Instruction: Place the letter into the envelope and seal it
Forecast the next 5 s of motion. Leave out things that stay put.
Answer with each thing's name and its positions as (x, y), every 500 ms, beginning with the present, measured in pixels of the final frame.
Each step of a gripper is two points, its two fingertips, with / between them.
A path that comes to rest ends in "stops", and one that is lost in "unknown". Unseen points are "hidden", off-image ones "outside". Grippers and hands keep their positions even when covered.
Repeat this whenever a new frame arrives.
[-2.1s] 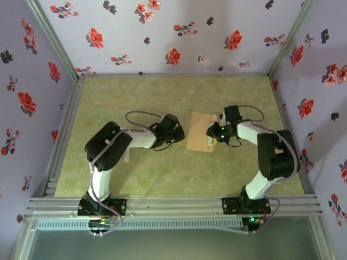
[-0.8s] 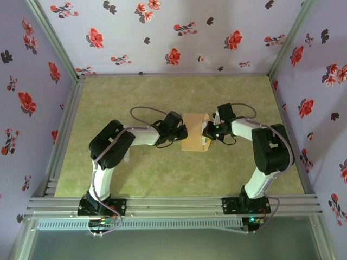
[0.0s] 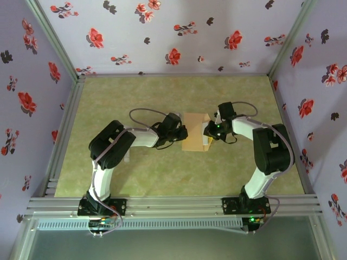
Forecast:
robot's right gripper: (205, 135)/(207, 136) (207, 135)/(207, 135) (206, 134)/(206, 134) (203, 133)/(204, 133) (202, 133)/(203, 134) (204, 132)/(208, 134) (201, 130)/(206, 132) (202, 130)/(207, 132) (200, 127)/(205, 130) (198, 126)/(203, 128) (196, 124)/(201, 127)

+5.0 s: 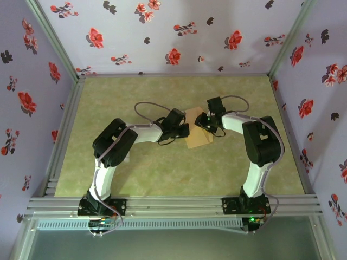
tan envelope: (198, 127) (197, 129) (194, 132) stops
robot's left gripper: (188, 132)/(188, 132) (186, 133)/(186, 133) (180, 129)/(180, 129) (174, 127)/(174, 127) (175, 127)/(175, 127) (176, 127)/(176, 127) (176, 127)/(176, 127) (177, 126)/(177, 126) (158, 106)/(176, 106) (117, 133)/(137, 130) (115, 153)/(134, 151)
robot's right gripper: (196, 124)/(201, 127) (197, 127)/(202, 130) (196, 128)/(202, 130) (194, 124)/(200, 127) (193, 125)/(199, 128) (191, 125)/(196, 128) (189, 124)/(194, 127) (192, 120)/(198, 124) (197, 114)/(212, 122) (203, 117)/(215, 128) (172, 125)/(189, 128)

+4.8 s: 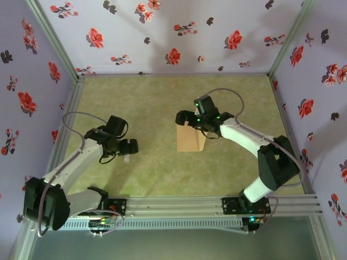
white glue stick: (127, 152) (127, 152) (127, 152) (130, 150) (133, 148) (143, 141) (153, 133) (156, 135) stops
clear glue cap: hidden hidden hidden hidden hidden (145, 133) (156, 126) (159, 127) stops
robot's left gripper: (114, 152)/(133, 149) (121, 152)/(133, 150) (123, 152)/(133, 151) (127, 151)/(129, 151) (132, 148)/(135, 147) (143, 140)/(146, 140) (154, 132)/(157, 133) (158, 134)/(160, 135) stops
robot's right gripper: (179, 119)/(196, 124) (172, 130)/(189, 132) (176, 130)/(194, 132) (179, 132)/(196, 134) (182, 128)/(199, 131) (185, 118)/(200, 121) (175, 115)/(185, 118) (162, 121)/(170, 123) (159, 125)/(167, 127) (160, 126)/(164, 127) (161, 125)/(164, 126)

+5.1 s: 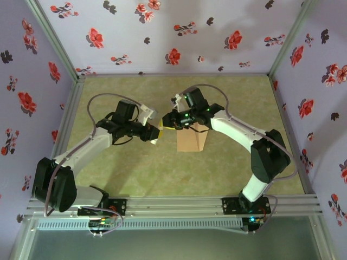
white glue stick: (158, 134) (158, 136) (159, 138) (160, 140) (162, 139) (163, 138) (163, 138) (159, 126) (155, 113) (157, 111) (158, 111)
clear glue cap: (161, 126) hidden hidden hidden hidden (227, 136) (227, 136) (227, 136) (227, 136) hidden hidden
robot's left gripper: (159, 132)/(161, 133) (161, 136)/(163, 137) (162, 137)/(164, 138) (162, 139)/(164, 140) (163, 137)/(165, 138) (164, 136)/(166, 137) (165, 136)/(166, 137) (166, 129)/(167, 130) (153, 111)/(156, 110) (156, 110)/(159, 108) (159, 109)/(161, 108)
robot's right gripper: (162, 125)/(164, 126) (170, 115)/(172, 116) (189, 111)/(192, 112) (225, 125)/(229, 126) (232, 129)/(236, 130) (231, 129)/(236, 132) (229, 129)/(238, 133) (231, 112)/(244, 119) (196, 116)/(207, 117) (166, 124)/(176, 122) (160, 124)/(168, 122)

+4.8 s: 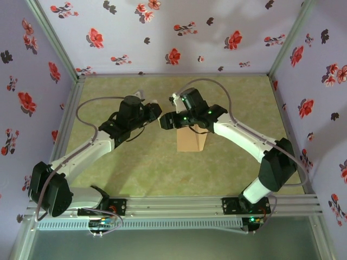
white glue stick: (157, 111) (158, 111) (160, 107) (162, 103) (164, 99) (168, 100) (159, 100) (154, 102) stops
robot's left gripper: (158, 109)/(160, 108) (159, 109)/(161, 108) (160, 109)/(162, 108) (163, 105)/(164, 104) (167, 96)/(168, 96) (169, 98)/(170, 97) (155, 93)/(157, 92) (153, 101)/(156, 99) stops
robot's right gripper: (161, 123)/(170, 122) (160, 122)/(167, 121) (160, 121)/(164, 120) (162, 117)/(165, 117) (165, 110)/(166, 110) (167, 106)/(169, 107) (174, 115)/(182, 113) (159, 119)/(168, 116) (155, 116)/(163, 113) (154, 114)/(160, 112) (155, 114)/(158, 113)

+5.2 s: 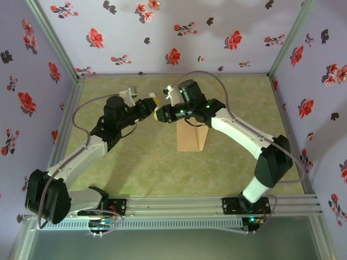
white glue stick: (155, 104) (158, 96) (159, 95) (153, 100) (144, 105) (145, 107) (148, 105) (151, 104) (153, 98) (155, 91) (161, 97)
robot's left gripper: (157, 103)/(158, 102) (162, 95)/(162, 94) (162, 93)/(162, 92) (154, 98)/(155, 97) (144, 104)/(146, 102) (146, 106)/(148, 104) (147, 106)/(149, 105) (151, 105)/(153, 103) (157, 92)/(158, 91) (158, 88)/(159, 88) (164, 96)/(165, 96)
robot's right gripper: (156, 115)/(159, 115) (159, 108)/(160, 108) (160, 107)/(161, 107) (168, 110)/(174, 110) (157, 117)/(166, 114) (148, 120)/(157, 118) (148, 119)/(152, 117) (151, 117)/(153, 116) (155, 105)/(155, 105) (157, 102)/(157, 103) (159, 105)/(160, 105)

